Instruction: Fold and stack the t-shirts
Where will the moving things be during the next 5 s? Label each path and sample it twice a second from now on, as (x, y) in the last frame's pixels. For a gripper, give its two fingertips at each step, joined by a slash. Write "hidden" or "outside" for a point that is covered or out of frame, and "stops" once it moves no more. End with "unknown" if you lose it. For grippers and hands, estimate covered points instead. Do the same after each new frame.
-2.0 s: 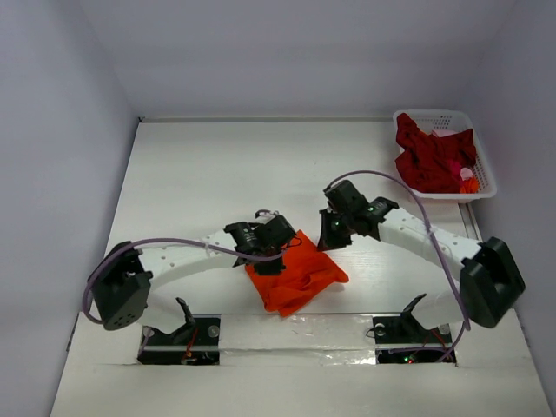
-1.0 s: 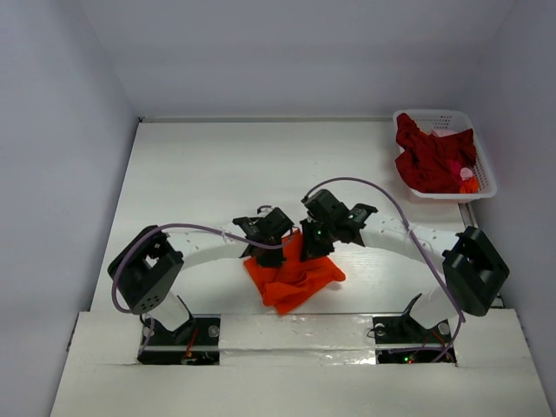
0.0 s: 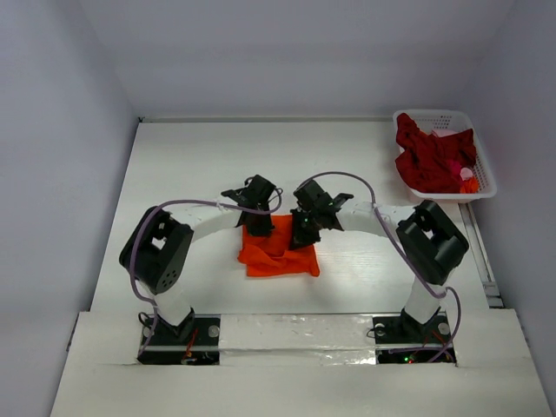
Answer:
orange t-shirt: (279, 247) (288, 228) (283, 221) (283, 219) (283, 219) (283, 219) (285, 218) (289, 220) stops
robot's left gripper: (268, 234)/(269, 234) (268, 216)/(269, 216) (272, 201)/(273, 201) (268, 195)/(270, 194) (264, 184)/(266, 183) (264, 199)/(265, 199) (265, 220)/(266, 219) (272, 234)/(273, 233) (280, 203)/(281, 203) (295, 237)/(297, 237) (287, 261)/(288, 261)
robot's right gripper: (290, 248)/(290, 248) (298, 228)/(298, 228) (298, 227)/(298, 227) (300, 217)/(300, 217) (305, 208)/(305, 208) (302, 201)/(302, 201) (311, 200)/(311, 200) (313, 195)/(313, 195) stops

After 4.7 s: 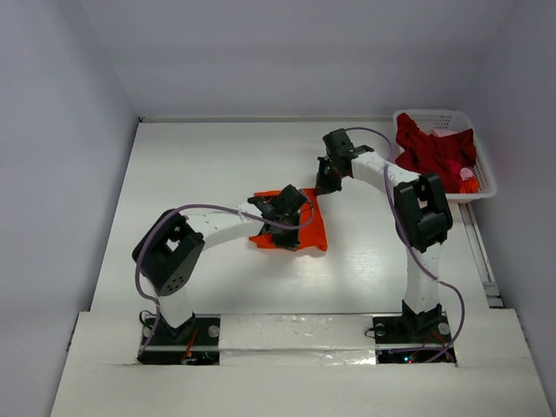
robot's left gripper: (295, 248)/(296, 248) (288, 247)/(289, 248) (268, 228)/(269, 228) (264, 226)/(266, 226) (256, 230)/(257, 230) (251, 244)/(253, 244) (259, 229)/(260, 229) (258, 240)/(259, 240) (254, 264)/(256, 264) (262, 222)/(263, 222) (254, 224)/(256, 224)

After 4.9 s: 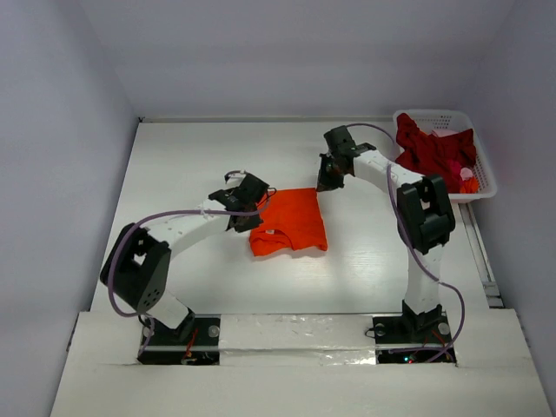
orange t-shirt: (288, 221) (288, 221) (288, 221) (288, 221) (285, 220) (280, 217) (275, 215) (274, 216) (270, 218) (273, 218) (276, 219)
robot's left gripper: (250, 225)/(252, 225) (254, 209)/(256, 208) (254, 203)/(256, 202) (256, 197)/(258, 197) (261, 201)/(262, 200) (251, 196)/(253, 195) (247, 195)/(248, 194) (247, 194)/(248, 194) (247, 193)/(248, 192) (241, 192)/(242, 191) (241, 192)/(242, 191)
robot's right gripper: (318, 190)/(318, 190) (315, 182)/(315, 182) (317, 217)/(317, 217) (313, 221)/(313, 221) (315, 238)/(315, 238) (314, 239)/(314, 239) (309, 228)/(309, 228) (293, 226)/(293, 226) (291, 236)/(291, 236) (289, 237)/(289, 237) (298, 234)/(298, 234)

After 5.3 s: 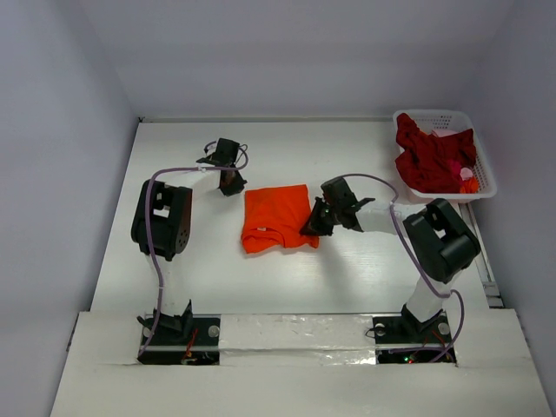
orange t-shirt: (279, 219) (280, 219) (280, 218) (281, 217) (282, 214) (282, 212) (286, 212) (297, 214) (299, 215) (299, 215) (299, 209)
robot's left gripper: (239, 191)/(240, 191) (240, 188)/(242, 188) (249, 179)/(250, 179) (257, 193)/(258, 193) (261, 188)/(263, 187) (259, 182)/(260, 182) (250, 179)/(251, 179) (240, 178)/(248, 173) (246, 160)/(248, 158) (271, 200)/(273, 199) (276, 194)/(277, 194)
robot's right gripper: (303, 232)/(303, 232) (303, 231)/(303, 231) (304, 231)/(304, 231) (306, 229)/(306, 229) (306, 229)/(306, 229) (306, 226)/(306, 226) (307, 224)/(307, 224) (300, 214)/(325, 222) (307, 202)/(325, 205) (326, 197)/(326, 197) (330, 196)/(330, 196)

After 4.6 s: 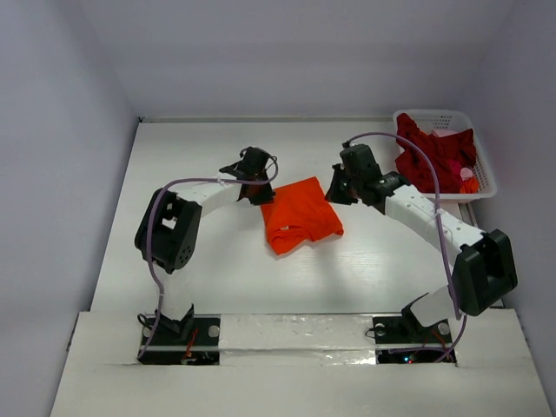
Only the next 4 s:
orange t-shirt: (299, 215) (299, 208) (294, 205) (289, 203) stops
robot's left gripper: (271, 201)/(273, 201) (275, 191)/(276, 191) (267, 186)/(268, 186) (254, 185)/(274, 177) (194, 140)/(223, 130) (163, 175)/(196, 166) (163, 185)/(195, 174) (164, 191)/(196, 182) (165, 207)/(196, 200)
robot's right gripper: (327, 197)/(327, 197) (331, 196)/(331, 196) (331, 196)/(331, 196) (316, 192)/(342, 197) (387, 137)/(419, 150) (410, 175)/(438, 191) (408, 156)/(441, 164) (398, 162)/(429, 168) (402, 163)/(432, 171)

